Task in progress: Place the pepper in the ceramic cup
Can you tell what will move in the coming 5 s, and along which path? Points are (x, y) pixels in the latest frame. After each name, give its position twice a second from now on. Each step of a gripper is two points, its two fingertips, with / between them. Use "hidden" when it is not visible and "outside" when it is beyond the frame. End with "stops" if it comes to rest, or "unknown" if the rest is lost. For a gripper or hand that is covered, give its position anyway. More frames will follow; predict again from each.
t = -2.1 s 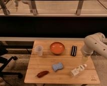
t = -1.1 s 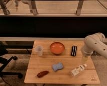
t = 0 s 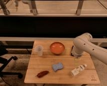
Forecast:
robot's right gripper: (76, 64)/(72, 52) (72, 65)/(67, 53) (69, 67)/(63, 55) (66, 68)/(60, 56) (62, 69)/(55, 57) (58, 71)/(51, 59) (55, 72)/(49, 61) (53, 74)/(47, 63) (52, 75)/(46, 64) (50, 76)/(45, 65) (49, 77)/(44, 66)

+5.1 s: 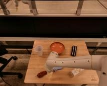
robot's right gripper: (49, 77)/(43, 66) (49, 78)/(43, 66) (49, 79)/(43, 65) (49, 78)/(43, 65) (49, 78)/(43, 65) (49, 78)/(43, 65) (49, 77)/(43, 65) (48, 77)/(43, 65) (48, 75)/(44, 66) (47, 75)/(44, 66) (46, 71)/(46, 69)

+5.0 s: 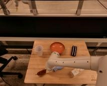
dark red pepper: (43, 72) (43, 70) (43, 67) (44, 63) (45, 59) (45, 56) (44, 52) (42, 50) (42, 49) (42, 47) (41, 46)
robot's right gripper: (46, 71)/(46, 69) (46, 68)/(46, 67) (48, 64)/(47, 63) (48, 61)/(48, 59) (49, 57)/(49, 56) (49, 54)/(48, 52) (48, 50)/(47, 49) (45, 48)/(45, 47) (46, 45)/(45, 44) (46, 44)/(46, 43) (43, 44)/(43, 43)

